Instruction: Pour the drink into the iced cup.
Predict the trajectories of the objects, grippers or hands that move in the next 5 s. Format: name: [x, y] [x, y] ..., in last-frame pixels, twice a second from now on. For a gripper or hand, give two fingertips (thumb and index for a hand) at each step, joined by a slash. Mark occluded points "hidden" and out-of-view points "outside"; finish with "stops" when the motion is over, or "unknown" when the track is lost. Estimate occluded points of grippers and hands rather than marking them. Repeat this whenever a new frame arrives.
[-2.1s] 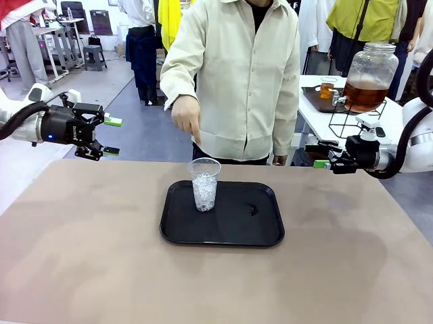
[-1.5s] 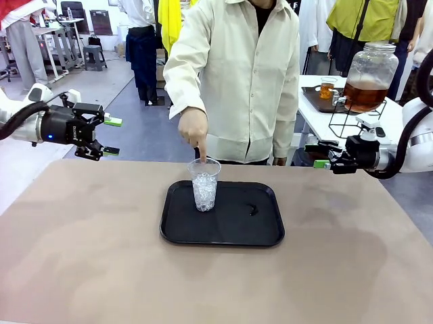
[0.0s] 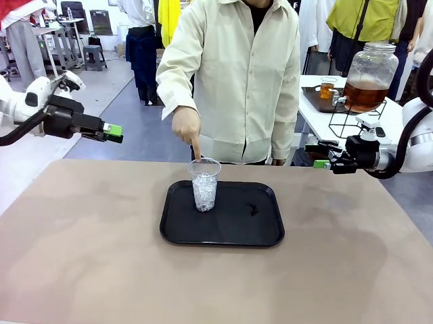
robot's left gripper: [121, 132]/[123, 139] [122, 135]/[123, 138] [128, 155]/[130, 144] [134, 158]/[135, 145] [134, 159]/[135, 145] [144, 167]/[145, 152] [159, 174]/[160, 159] [171, 181]/[175, 165] [173, 184]/[177, 168] [174, 184]/[178, 169] [180, 188]/[185, 172]

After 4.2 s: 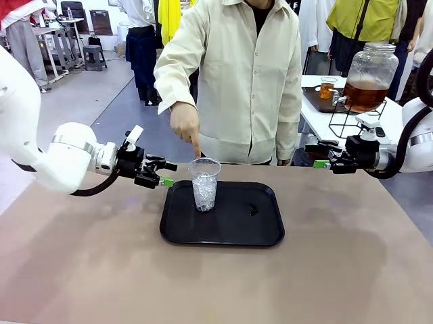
hand on the left: [196, 138]/[198, 158] [196, 139]/[199, 159] [194, 145]/[195, 161] [190, 154]/[189, 163] [188, 161]/[184, 165] [190, 161]/[186, 166] [189, 162]/[185, 166] [186, 162]/[181, 167] outside outside outside
hand on the right: [279, 163]/[282, 166] [279, 163]/[282, 166] [279, 163]/[283, 167] [280, 164]/[283, 167] [280, 165]/[284, 168] [277, 164]/[281, 167] [274, 163]/[277, 167] [270, 163]/[274, 167] outside outside outside
robot's left gripper: [173, 184]/[177, 168] [177, 186]/[181, 170] [181, 190]/[186, 173] [187, 197]/[192, 179] [193, 195]/[196, 177] [197, 199]/[200, 182] [202, 199]/[205, 182] [207, 197]/[209, 180] [209, 197]/[211, 181] [212, 196]/[214, 183] [214, 188]/[214, 174]

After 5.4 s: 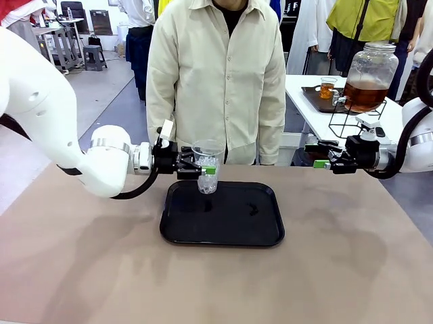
clear plastic cup with ice: [208, 166] [207, 141] [206, 126] stops
hand on the left: outside outside outside [211, 141]/[206, 147] [232, 104]/[219, 108] [230, 109]/[200, 104] [225, 112]/[200, 106] [225, 113]/[200, 107] [225, 112]/[201, 106] stops
hand on the right: outside outside [267, 166]/[272, 169] [271, 166]/[276, 169] [276, 166]/[280, 169] [279, 165]/[283, 168] stops
robot's left gripper: [216, 170]/[215, 157] [216, 144]/[214, 131] [215, 129]/[213, 116] [215, 131]/[213, 118] [215, 131]/[213, 118] [215, 131]/[213, 118] [215, 131]/[213, 118] [215, 131]/[213, 118] [214, 131]/[212, 118] [197, 140]/[195, 126] [162, 163]/[164, 146]

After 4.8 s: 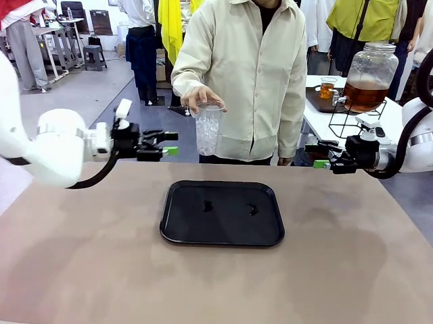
clear plastic cup with ice: [208, 127] [206, 129] [204, 130] [212, 139] [241, 137] [296, 117] [311, 115] [322, 115] [328, 115] stops
hand on the left: [226, 110]/[204, 103] [224, 112]/[203, 106] [222, 113]/[200, 107] [228, 120]/[210, 119] [253, 116]/[241, 124] [309, 97]/[309, 105] [329, 91]/[331, 96] [340, 88]/[343, 89] [341, 92]/[344, 92] [342, 93]/[345, 91] [345, 94]/[349, 91]
hand on the right: [279, 162]/[282, 165] [278, 162]/[281, 165] [275, 162]/[279, 165] [268, 158]/[271, 160] [269, 143]/[273, 144] [299, 100]/[307, 97] [310, 108]/[321, 102] [319, 109]/[330, 102] [324, 109]/[335, 102] stops
robot's left gripper: [178, 151]/[178, 137] [140, 174]/[145, 155] [136, 176]/[141, 156] stops

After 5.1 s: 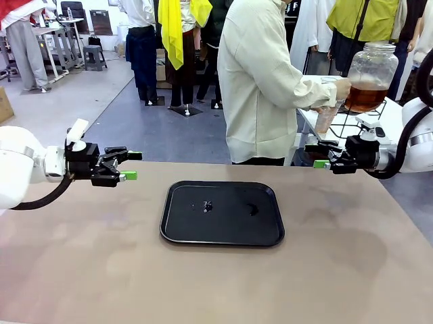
clear plastic cup with ice: [327, 115] [327, 115] [327, 115] [327, 115] [327, 115] [327, 115] [327, 115] [326, 115] [324, 115] [318, 116] [309, 112]
hand on the left: [345, 95]/[350, 91] [345, 95]/[350, 91] [345, 95]/[350, 91] [345, 95]/[350, 91] [345, 95]/[350, 91] [345, 95]/[350, 91] [344, 95]/[348, 92] [344, 91]/[348, 91] [345, 85]/[351, 88] [343, 88]/[349, 94] [333, 107]/[337, 114]
hand on the right: [323, 111]/[334, 103] [321, 111]/[334, 103] [321, 111]/[334, 103] [321, 111]/[334, 103] [321, 111]/[334, 103] [321, 111]/[334, 103] [321, 111]/[334, 103] outside outside outside [305, 103]/[316, 100]

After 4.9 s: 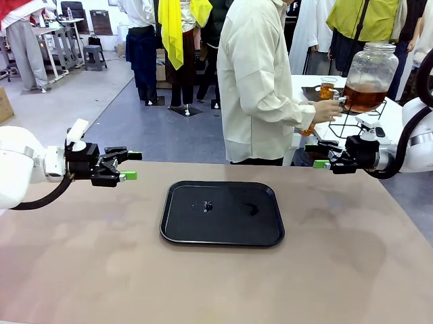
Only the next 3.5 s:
clear plastic cup with ice: [308, 118] [321, 91] [334, 89] [337, 94] stops
hand on the left: [338, 102]/[343, 109] [319, 120]/[320, 127] [306, 129]/[306, 137] [296, 134]/[295, 142] [288, 139]/[286, 146] [270, 139]/[269, 147] [252, 140]/[252, 147] [238, 140]/[239, 147]
hand on the right: [305, 105]/[315, 103] [319, 87]/[328, 80] [336, 85]/[340, 77] [335, 90]/[336, 82] [327, 90]/[324, 80] [300, 108]/[298, 103] [274, 125]/[273, 126] [253, 140]/[252, 144]

